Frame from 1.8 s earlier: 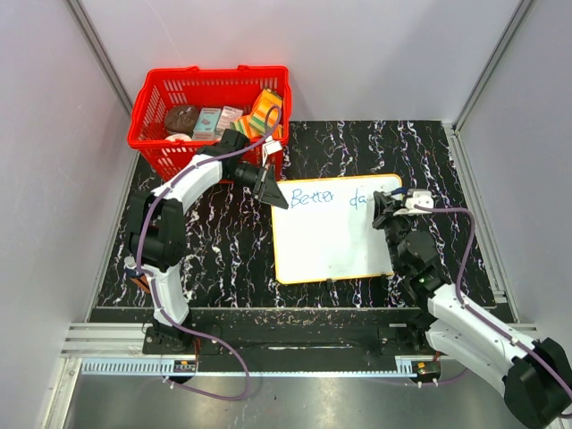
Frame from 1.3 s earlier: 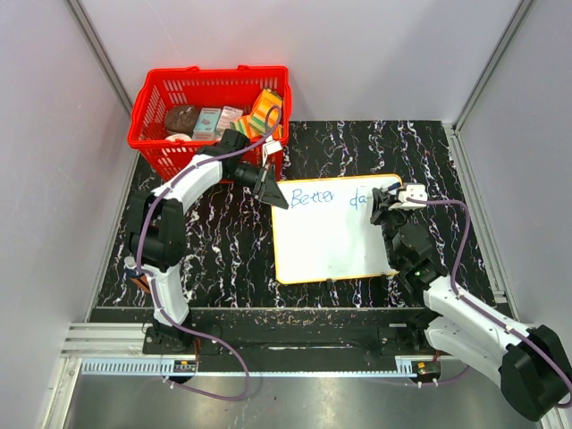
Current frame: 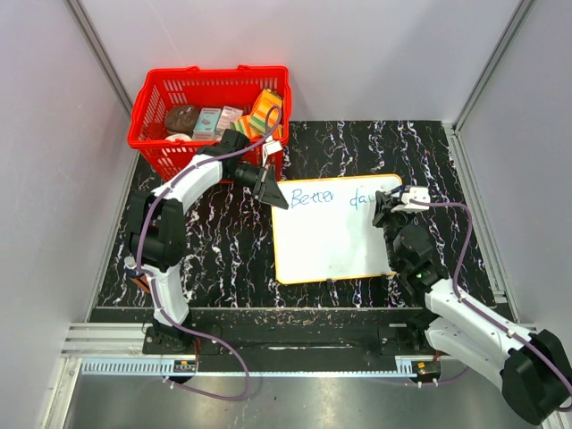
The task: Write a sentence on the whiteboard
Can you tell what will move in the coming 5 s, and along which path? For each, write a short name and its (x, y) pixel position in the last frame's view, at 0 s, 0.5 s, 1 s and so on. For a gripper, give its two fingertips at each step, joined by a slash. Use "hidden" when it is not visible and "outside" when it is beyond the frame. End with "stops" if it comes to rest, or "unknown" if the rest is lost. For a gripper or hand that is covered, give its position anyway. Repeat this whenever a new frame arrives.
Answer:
robot's right gripper: (382, 192)/(382, 192) (386, 190)/(386, 190) (386, 187)/(386, 187) (384, 186)/(384, 186) (384, 189)/(384, 189) (383, 192)/(383, 192) (380, 198)/(380, 198) (388, 195)/(388, 195) (390, 188)/(390, 188) (391, 186)/(391, 186) (390, 182)/(390, 183)

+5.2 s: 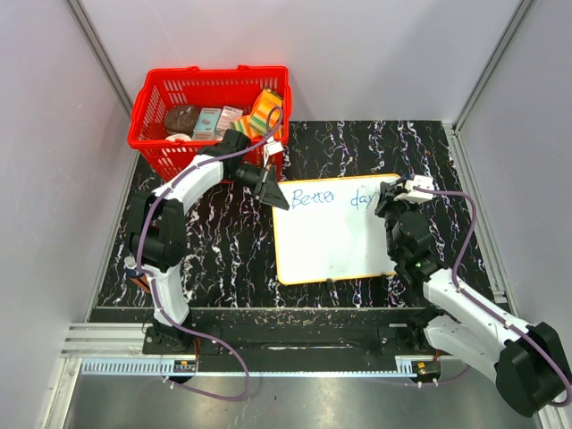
blue marker: (391, 187) (393, 192) (393, 195) (393, 198) (387, 201) (368, 203) (333, 204) (305, 217) (328, 220) (342, 219) (353, 218)
robot's right gripper: (388, 183)/(388, 183) (389, 191)/(390, 191) (385, 193)/(385, 193) (392, 194)/(392, 194) (379, 200)/(379, 200) (361, 203)/(362, 203) (326, 203)/(326, 203) (303, 211)/(303, 211) (316, 213)/(316, 213) (340, 213)/(341, 213) (345, 215)/(345, 215)

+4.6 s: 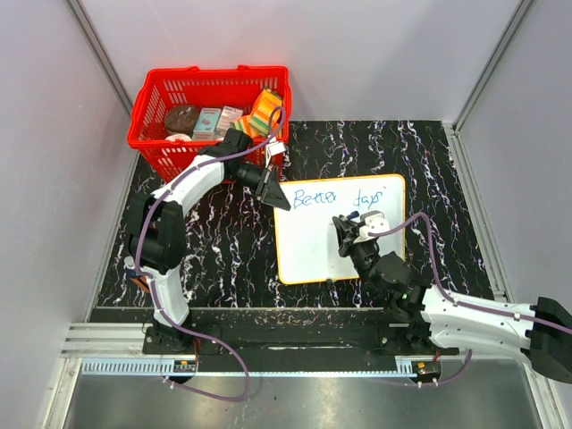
blue marker: (344, 219) (356, 218) (361, 216) (366, 215) (366, 213) (366, 215) (366, 217) (366, 215) (367, 212) (371, 212) (375, 214)
robot's right gripper: (339, 215)/(339, 215) (351, 215)/(351, 215) (359, 217)/(359, 217) (363, 213)/(364, 213) (362, 210)/(362, 210) (362, 214)/(362, 214) (361, 217)/(361, 217) (361, 215)/(361, 215) (364, 210)/(364, 210) (367, 211)/(367, 211) (368, 215)/(368, 215)

